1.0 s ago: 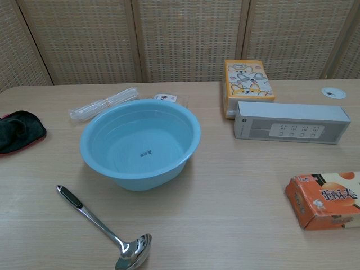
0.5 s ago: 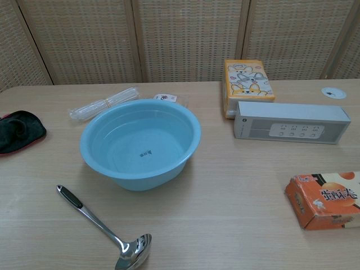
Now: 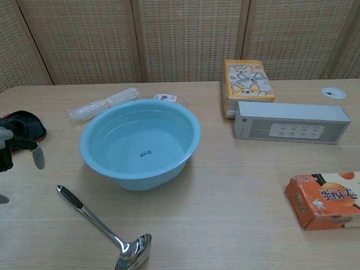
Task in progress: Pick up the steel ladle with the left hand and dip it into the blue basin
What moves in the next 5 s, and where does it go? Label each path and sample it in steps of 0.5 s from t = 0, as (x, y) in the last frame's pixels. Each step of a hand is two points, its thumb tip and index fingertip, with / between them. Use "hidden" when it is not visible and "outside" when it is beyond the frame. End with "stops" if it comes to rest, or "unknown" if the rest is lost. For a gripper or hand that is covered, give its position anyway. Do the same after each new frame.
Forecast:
steel ladle: (110, 232) (110, 232) (110, 232) (110, 232) (109, 233) (97, 232) (89, 210) (91, 169) (113, 141) (121, 136) (125, 135)
left robot hand: (8, 200)/(41, 168) (56, 200)/(76, 184) (69, 207)/(83, 195) (79, 211)/(93, 201) (81, 210)/(92, 203) (75, 205)/(83, 202) (62, 180)/(70, 176) (60, 139)/(68, 136) (80, 115)/(87, 113) (92, 111)/(97, 109) (97, 107)/(103, 104)

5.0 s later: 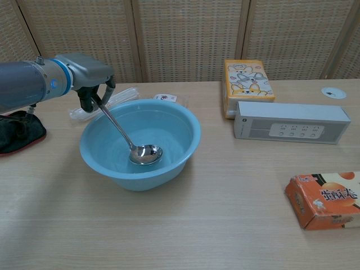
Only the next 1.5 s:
steel ladle: (125, 135) (129, 139) (132, 135) (133, 118)
left robot hand: (97, 107)/(103, 104) (102, 111)/(108, 109) (106, 106)/(111, 104) (104, 87)/(109, 84)

